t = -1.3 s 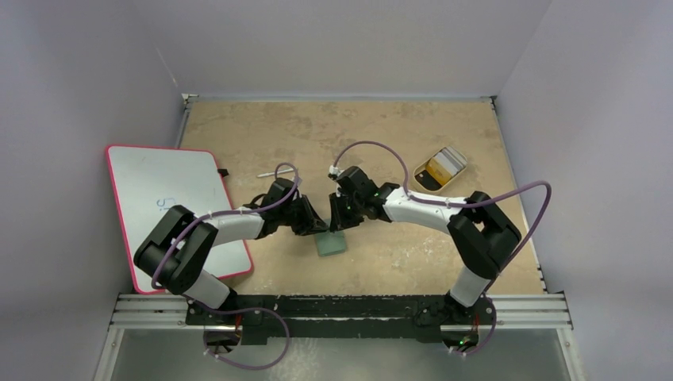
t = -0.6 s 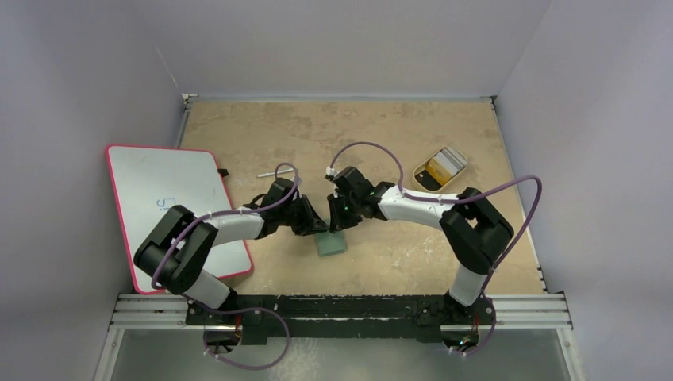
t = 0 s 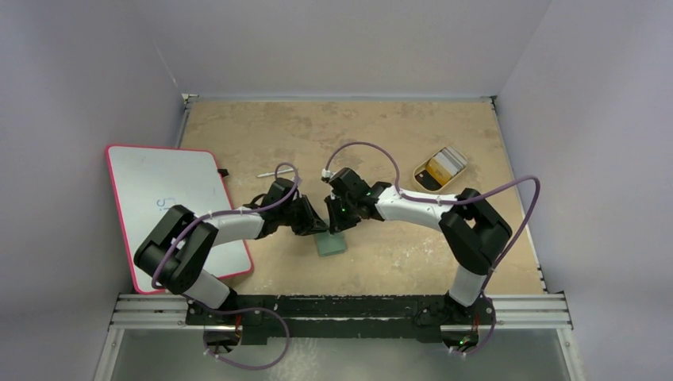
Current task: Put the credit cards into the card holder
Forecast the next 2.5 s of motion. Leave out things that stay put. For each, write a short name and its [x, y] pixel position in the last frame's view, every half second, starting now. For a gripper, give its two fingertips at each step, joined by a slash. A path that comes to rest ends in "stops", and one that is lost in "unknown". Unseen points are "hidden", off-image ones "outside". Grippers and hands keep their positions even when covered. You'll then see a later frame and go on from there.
robot's left gripper: [326, 228]/[327, 227] [326, 228]/[327, 227] [326, 228]/[327, 227] [326, 228]/[327, 227] [317, 212]/[321, 209] [277, 166]/[296, 160]
robot's right gripper: [331, 231]/[332, 230] [332, 233]/[332, 233] [332, 233]/[332, 233] [332, 233]/[332, 233] [332, 225]/[334, 224] [334, 180]/[353, 176]

